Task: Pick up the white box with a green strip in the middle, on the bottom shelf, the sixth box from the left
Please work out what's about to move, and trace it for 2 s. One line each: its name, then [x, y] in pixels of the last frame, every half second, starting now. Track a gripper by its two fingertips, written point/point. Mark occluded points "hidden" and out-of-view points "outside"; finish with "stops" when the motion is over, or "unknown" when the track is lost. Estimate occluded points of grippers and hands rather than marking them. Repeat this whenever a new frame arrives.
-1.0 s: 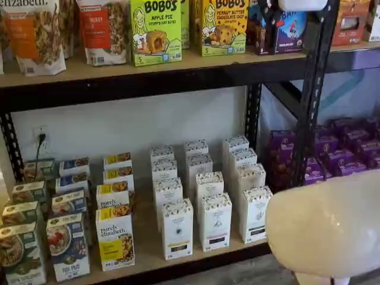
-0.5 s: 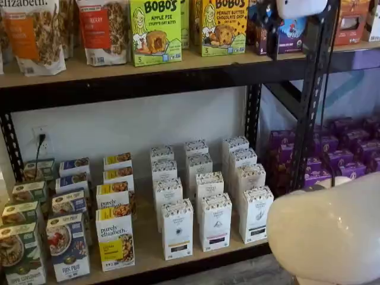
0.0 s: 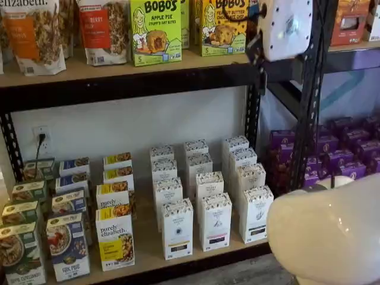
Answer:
black two-finger gripper: [262, 94]/[302, 89] [257, 128]/[293, 123] [252, 162]/[284, 157] [246, 197]/[275, 191] [247, 205]/[275, 199]

